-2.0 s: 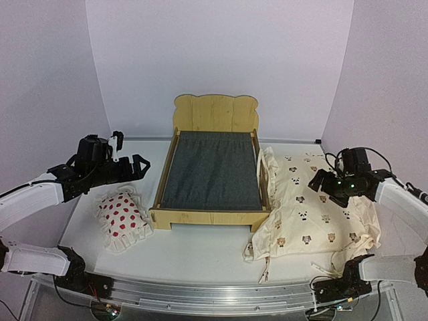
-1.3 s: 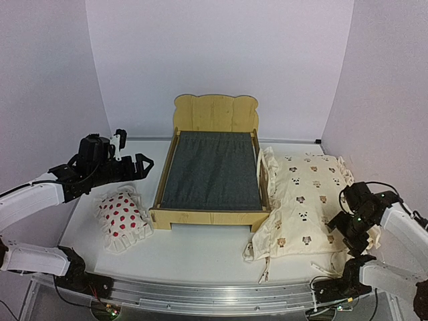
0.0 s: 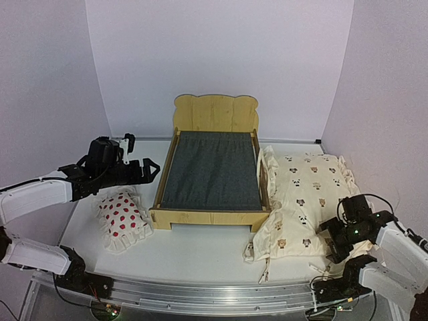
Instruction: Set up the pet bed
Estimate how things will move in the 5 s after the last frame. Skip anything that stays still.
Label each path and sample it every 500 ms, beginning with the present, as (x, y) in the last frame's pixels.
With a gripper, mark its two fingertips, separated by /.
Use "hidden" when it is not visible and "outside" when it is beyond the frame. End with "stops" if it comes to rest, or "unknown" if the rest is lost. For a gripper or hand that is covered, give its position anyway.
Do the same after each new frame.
cream animal-print cushion: (309, 206) (309, 197) (307, 174) (296, 133) (277, 156) (279, 174) (282, 181) (282, 184) (281, 185) (281, 185) (282, 181)
robot's left gripper: (136, 172)/(159, 168) (140, 172)/(162, 169) (164, 171)/(185, 171) (173, 166)/(192, 165) (174, 161)/(194, 159) (200, 160)/(220, 158) (229, 165)/(248, 164) (244, 176)/(262, 176) (254, 180)/(255, 180) stops
robot's right gripper: (318, 234)/(327, 256) (329, 228)/(329, 228) (329, 161)/(329, 161) (301, 88)/(301, 88) (282, 130)/(282, 130) (296, 182)/(312, 200) (320, 196)/(345, 205) (320, 195)/(343, 206) (322, 189)/(334, 208) (317, 194)/(326, 213) (322, 189)/(322, 189)

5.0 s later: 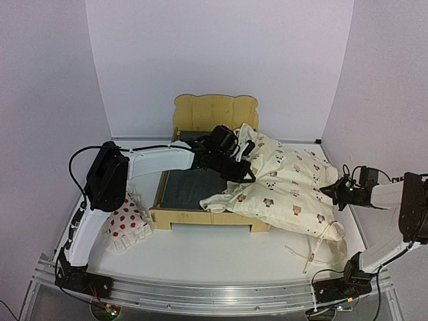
cream animal-print cushion: (282, 182) (284, 168) (271, 143) (240, 115) (220, 121) (210, 125) (207, 132) (207, 141) (210, 149) (212, 158) (214, 162)
robot's left gripper: (253, 180)/(253, 180) (251, 166)/(251, 166) (237, 127)/(238, 127) (203, 79)/(203, 79) (182, 79)/(183, 79) (175, 97)/(175, 97) (167, 85)/(167, 85) (161, 127)/(162, 127) (166, 136)/(167, 136) (169, 151)/(170, 151) (172, 154)/(173, 154)
robot's right gripper: (321, 190)/(321, 191) (332, 151)/(333, 151) (329, 120)/(329, 120) (299, 89)/(299, 89) (271, 104)/(271, 104) (267, 108)/(267, 108) (250, 117)/(250, 117) (251, 120)/(252, 120) (252, 131)/(252, 131) (249, 142)/(249, 142) (250, 141)/(250, 141)

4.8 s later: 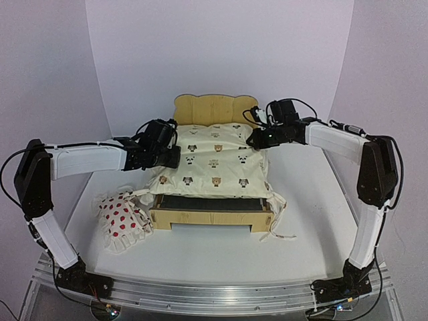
cream animal-print cushion: (213, 161) (214, 164) (214, 165) (214, 165) (224, 172) (236, 179) (247, 187) (247, 187) (247, 187) (247, 187) (246, 182)
wooden pet bed frame: (213, 167) (213, 167) (213, 167) (213, 167) (224, 173) (235, 180) (246, 186) (247, 187) (247, 187) (247, 186) (244, 182)
robot's left gripper: (171, 154)/(172, 154) (168, 157)/(176, 158) (148, 155)/(171, 157) (150, 185)/(168, 188) (154, 206)/(174, 207) (186, 224)/(205, 226) (197, 223)/(225, 232) (165, 156)/(192, 164) (167, 134)/(186, 144) (179, 126)/(190, 135) (183, 136)/(187, 138)
robot's right gripper: (249, 142)/(250, 142) (248, 145)/(255, 144) (256, 141)/(277, 143) (266, 176)/(283, 181) (275, 189)/(292, 194) (286, 190)/(306, 195) (306, 190)/(329, 195) (302, 196)/(325, 202) (299, 206)/(322, 216) (299, 221)/(319, 239) (297, 222)/(308, 232)

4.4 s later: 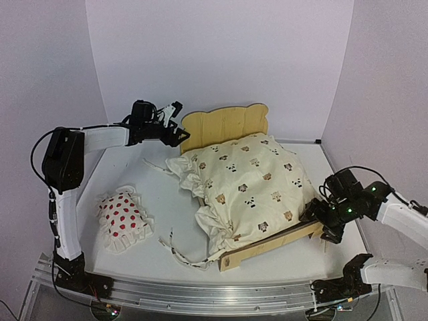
cream animal-print cushion: (247, 187) (247, 183) (246, 178) (245, 173) (244, 171) (239, 168) (233, 167) (235, 170) (243, 173) (246, 173) (249, 174)
wooden pet bed frame: (247, 187) (245, 182) (242, 178) (240, 174) (239, 172) (233, 170) (227, 171) (228, 173) (236, 175) (239, 176) (242, 176)
robot's left gripper: (177, 126)/(189, 135) (184, 133)/(188, 137) (173, 145)/(176, 147) (172, 137)/(184, 147) (180, 132)/(189, 141) (184, 135)/(185, 137) (160, 145)/(163, 147) (158, 163)/(161, 165) (168, 183)/(172, 185) (171, 186)/(176, 187) (174, 192)/(189, 197)
robot's right gripper: (301, 219)/(321, 236) (296, 222)/(309, 233) (304, 211)/(312, 217) (305, 198)/(312, 203) (304, 196)/(311, 200) (302, 189)/(309, 193) (294, 177)/(299, 180) (294, 168)/(298, 170) (297, 164)/(302, 166) (298, 163)/(303, 165) (291, 162)/(309, 168)

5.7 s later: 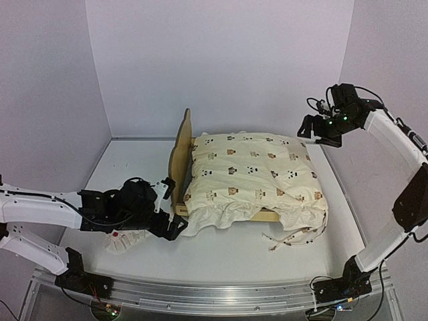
cream animal-print cushion: (253, 179) (253, 179) (253, 179) (252, 179) (254, 178) (263, 177) stops
robot's left gripper: (162, 213)/(187, 224) (142, 207)/(169, 216) (126, 203)/(153, 208) (126, 203)/(153, 207) (128, 204)/(156, 210) (153, 203)/(175, 212) (180, 212)/(197, 222) (202, 208)/(213, 214) (221, 198)/(230, 204) (233, 199)/(233, 199) (220, 207)/(220, 207)
robot's right gripper: (298, 135)/(319, 142) (209, 187)/(231, 181) (178, 215)/(199, 199) (192, 210)/(206, 199) (201, 204)/(203, 202) (222, 185)/(223, 185) (229, 182)/(230, 181) (234, 179)/(235, 179) (238, 175)/(239, 175) (239, 174)/(241, 174) (248, 166)/(250, 167)

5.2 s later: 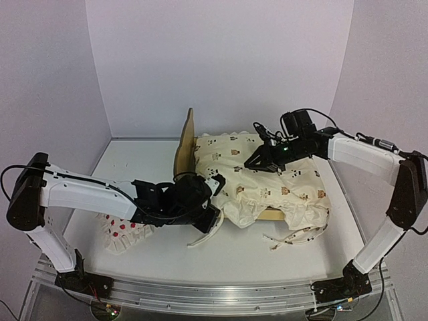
cream animal-print cushion: (261, 177) (259, 179) (257, 180) (257, 180) (257, 179) (262, 177) (267, 174) stops
robot's left gripper: (215, 214)/(215, 214) (192, 216)/(193, 216) (178, 220)/(178, 220) (172, 224)/(172, 224) (170, 220)/(170, 221) (180, 217)/(180, 217) (200, 207)/(200, 207) (215, 195)/(215, 195) (208, 198)/(218, 204) (207, 190)/(228, 202) (211, 190)/(225, 198)
robot's right gripper: (245, 166)/(249, 167) (226, 188)/(237, 190) (210, 207)/(225, 202) (205, 197)/(220, 191) (213, 201)/(213, 201) (221, 182)/(221, 182) (238, 165)/(238, 165) (252, 161)/(252, 161) (251, 162)/(251, 162) stops

